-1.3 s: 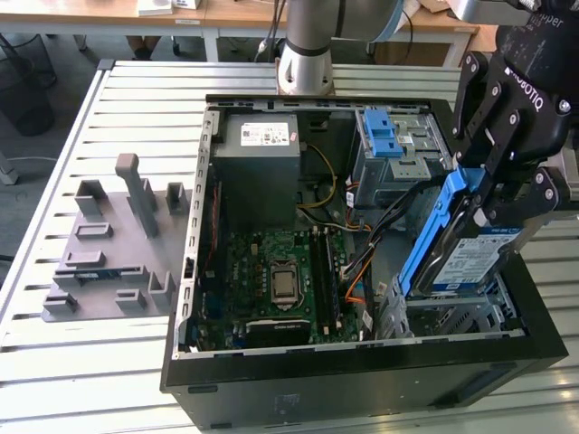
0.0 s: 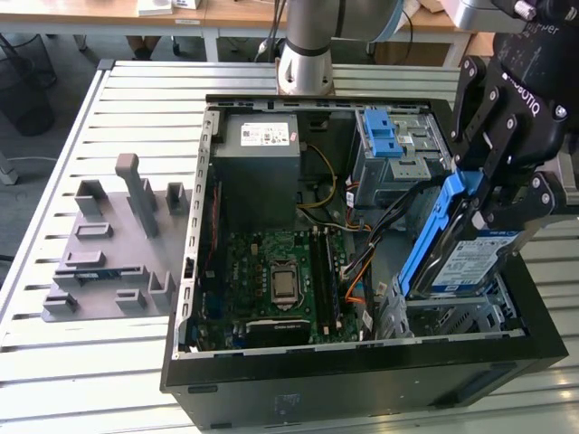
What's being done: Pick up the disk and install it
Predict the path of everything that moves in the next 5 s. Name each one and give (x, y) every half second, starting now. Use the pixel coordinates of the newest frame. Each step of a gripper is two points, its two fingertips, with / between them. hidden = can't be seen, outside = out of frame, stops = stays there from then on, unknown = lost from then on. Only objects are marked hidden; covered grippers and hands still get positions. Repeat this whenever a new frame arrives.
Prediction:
hard disk in blue caddy: (468, 241) (467, 241) (467, 242) (466, 243) (465, 245) (464, 246) (463, 247) (462, 249) (461, 250) stops
black robot gripper: (470, 234)/(465, 220) (469, 236)/(464, 221) (468, 237)/(463, 223) (467, 238)/(462, 224) (465, 240)/(461, 226) (464, 242)/(459, 227) (463, 243)/(458, 229) (461, 245)/(457, 230) (460, 246)/(455, 232) stops

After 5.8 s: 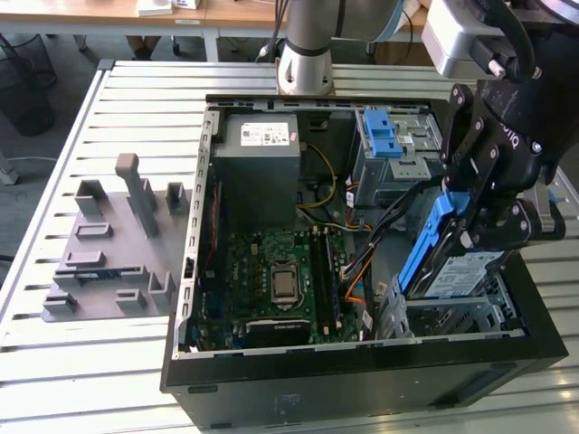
hard disk in blue caddy: (459, 255) (458, 256) (457, 257) (457, 259) (455, 260) (455, 261) (454, 263) (453, 264) (452, 266) stops
black robot gripper: (456, 252)/(451, 238) (455, 254)/(451, 239) (454, 256)/(450, 241) (453, 257)/(449, 243) (452, 259)/(448, 244) (451, 261)/(447, 246) (451, 262)/(447, 248) (449, 264)/(446, 250) (448, 266)/(444, 251) (447, 268)/(443, 253) (445, 270)/(442, 255)

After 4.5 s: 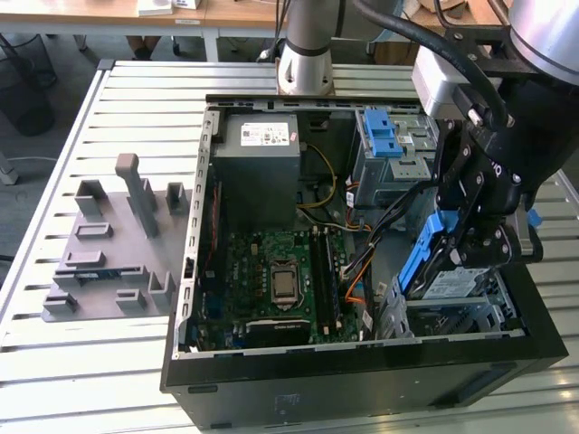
hard disk in blue caddy: (451, 268) (449, 270) (448, 272) (447, 274) (445, 277) (443, 279) (441, 281) (441, 283) (441, 284) (430, 297) (419, 309)
black robot gripper: (447, 268)/(443, 253) (445, 270)/(442, 255) (444, 272)/(440, 258) (442, 275)/(439, 260) (440, 279)/(437, 264) (439, 282)/(435, 268) (437, 285)/(433, 270) (435, 287)/(432, 272) (435, 287)/(432, 273) (436, 290)/(427, 263) (436, 291)/(422, 254)

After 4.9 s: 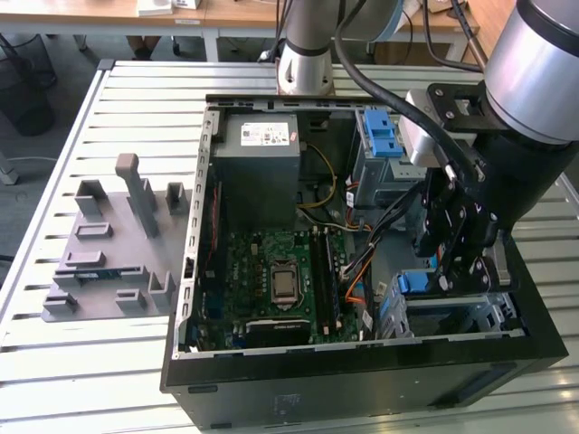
black robot gripper: (436, 292)/(422, 253) (435, 286)/(425, 259) (433, 280)/(428, 265) (433, 276)/(431, 270) (435, 276)/(434, 270) (438, 276)/(436, 270) (440, 276)/(438, 270) (443, 276)/(441, 270) (448, 275)/(446, 270) (453, 275)/(451, 269) (458, 275)/(456, 269)

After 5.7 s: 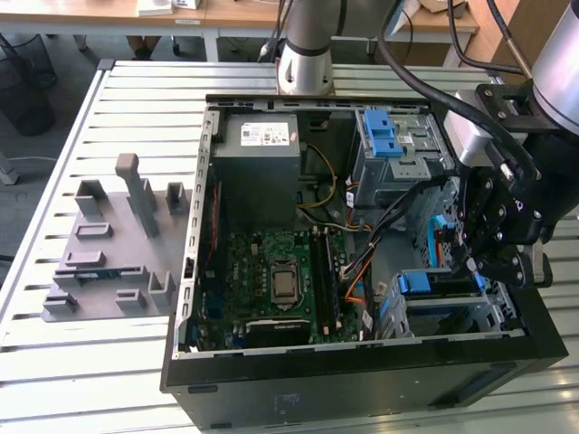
black robot gripper: (462, 274)/(460, 269) (463, 271)/(461, 265) (463, 267)/(461, 262) (463, 263)/(461, 258) (464, 260)/(462, 255) (464, 258)/(462, 252) stops

